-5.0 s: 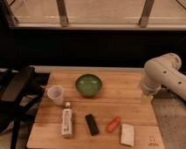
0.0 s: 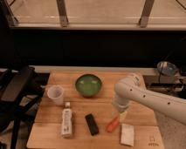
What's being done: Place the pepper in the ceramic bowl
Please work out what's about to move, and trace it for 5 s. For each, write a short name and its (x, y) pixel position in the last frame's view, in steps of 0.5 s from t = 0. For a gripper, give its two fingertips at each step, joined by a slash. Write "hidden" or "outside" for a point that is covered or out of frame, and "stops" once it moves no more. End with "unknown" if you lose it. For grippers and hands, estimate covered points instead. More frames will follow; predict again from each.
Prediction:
robot gripper: (115, 114)/(121, 122) (114, 114)/(121, 123) (113, 115)/(120, 123) (113, 116)/(119, 124) (112, 116)/(118, 124) (111, 117)/(117, 125) (111, 118)/(116, 125) (110, 118)/(116, 126) (109, 119)/(115, 126) (109, 120)/(114, 127) (108, 121)/(113, 127)

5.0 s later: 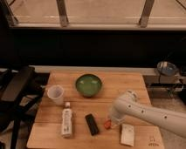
red pepper: (111, 122) (110, 119) (108, 116) (107, 113) (106, 110) (104, 107) (103, 105) (102, 102) (101, 99) (99, 96) (98, 93)
robot gripper: (108, 121)/(113, 127) (107, 118)/(112, 124) (105, 115)/(111, 121) (104, 112)/(109, 118) (103, 109)/(108, 115) (101, 106)/(107, 112) (100, 104)/(106, 109) (99, 101)/(105, 106) (97, 98)/(103, 103) (96, 95)/(102, 100) (95, 92)/(101, 97)

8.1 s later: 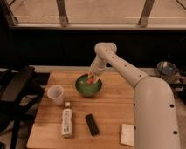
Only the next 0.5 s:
red pepper: (91, 79) (90, 85)

